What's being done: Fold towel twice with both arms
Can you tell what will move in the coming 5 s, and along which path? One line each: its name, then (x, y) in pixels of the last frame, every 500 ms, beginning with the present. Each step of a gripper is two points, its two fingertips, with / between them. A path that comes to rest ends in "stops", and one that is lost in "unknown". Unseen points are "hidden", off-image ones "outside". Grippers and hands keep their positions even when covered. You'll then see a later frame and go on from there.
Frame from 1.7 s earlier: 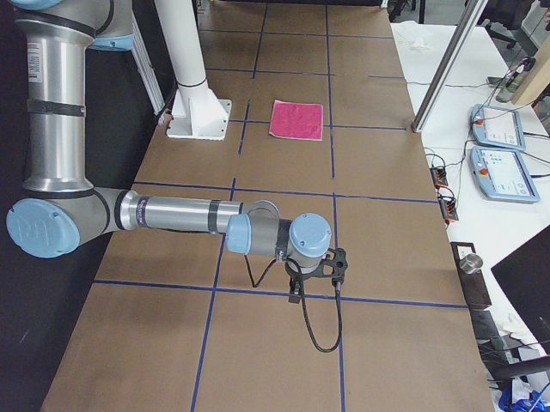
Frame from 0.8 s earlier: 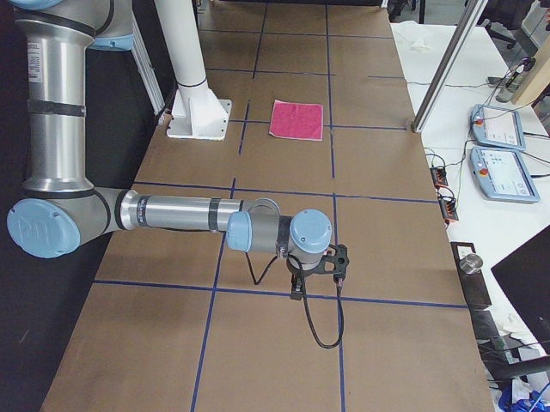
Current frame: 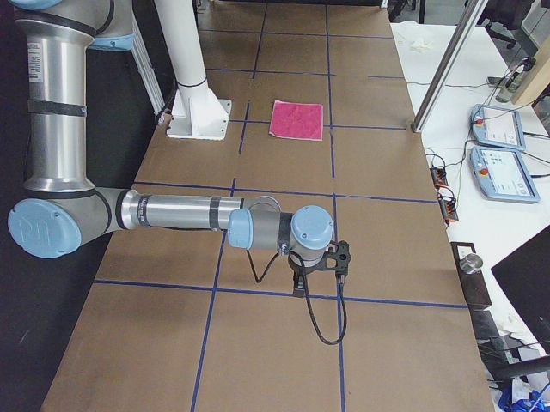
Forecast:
robot's left gripper: outside/(311, 1) (309, 18)/(311, 25) (297, 53)/(301, 62) (280, 83)/(285, 93) (277, 95)/(282, 104) (278, 99)/(281, 105) stops
robot's right gripper: (302, 257)/(299, 287) (315, 245)/(312, 275) (328, 202)/(324, 229) (329, 179)/(326, 204) (329, 167)/(324, 190) (328, 157)/(323, 179) (326, 149)/(321, 170) (312, 143)/(307, 161) (288, 127)/(280, 142) (275, 123)/(266, 137) (275, 127)/(267, 138)

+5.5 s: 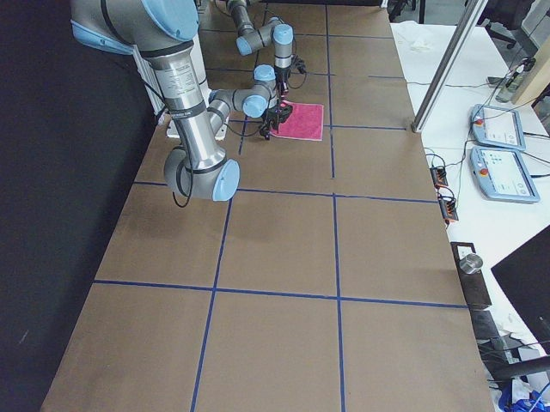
pink and grey towel: (297, 120) (300, 121) (302, 121) (305, 121) (308, 121) (312, 122) (315, 123) stops
robot's left gripper: (282, 100)/(282, 100) (282, 100)/(282, 100) (287, 98)/(287, 98) (295, 96)/(295, 96) (303, 100)/(303, 100) (310, 101)/(310, 102) (318, 100)/(319, 101) (325, 100)/(330, 104) (323, 93)/(332, 100) (310, 96)/(321, 102) (302, 106)/(310, 111)
robot's right gripper: (274, 132)/(268, 139) (271, 134)/(271, 135) (278, 131)/(278, 131) (291, 131)/(291, 131) (306, 132)/(306, 132) (316, 131)/(316, 131) (326, 133)/(326, 133) (341, 129)/(336, 135) (354, 126)/(344, 139) (359, 129)/(350, 143) (359, 132)/(353, 147)

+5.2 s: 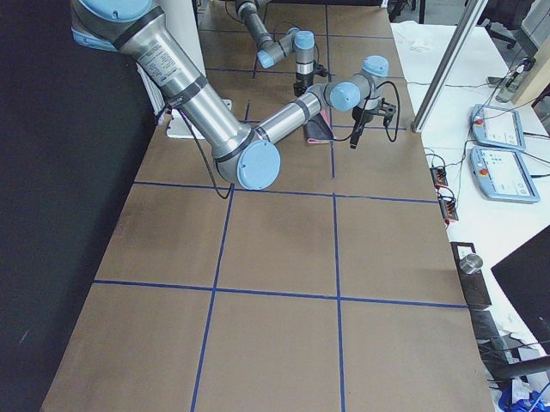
robot's left gripper: (301, 106)/(309, 111) (304, 104)/(311, 108) (305, 104)/(311, 108) (304, 105)/(309, 109) (307, 106)/(307, 106) (311, 102)/(311, 102) (319, 116)/(319, 116) (323, 130)/(323, 130) (323, 137)/(324, 137) (320, 131)/(330, 137) (324, 100)/(335, 106)
robot's right gripper: (358, 133)/(353, 148) (358, 133)/(352, 148) (358, 133)/(352, 149) (357, 134)/(352, 149) (357, 134)/(352, 149) (353, 139)/(348, 155) (340, 157)/(336, 176) (337, 169)/(334, 188) (336, 171)/(333, 190) (334, 173)/(332, 193) (330, 188)/(331, 209)

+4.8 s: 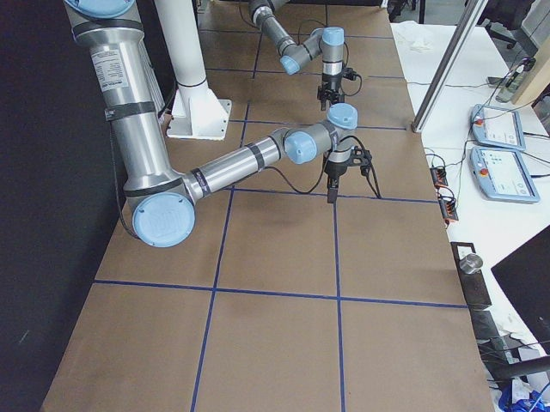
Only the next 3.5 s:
robot's left gripper: (324, 113)/(336, 119) (320, 73)/(328, 80) (316, 30)/(318, 38) (318, 1)/(318, 8) outside stops
robot's right gripper: (331, 182)/(330, 202) (328, 202)/(332, 224) (319, 231)/(324, 258) (305, 255)/(306, 286) (299, 258)/(298, 289) stops

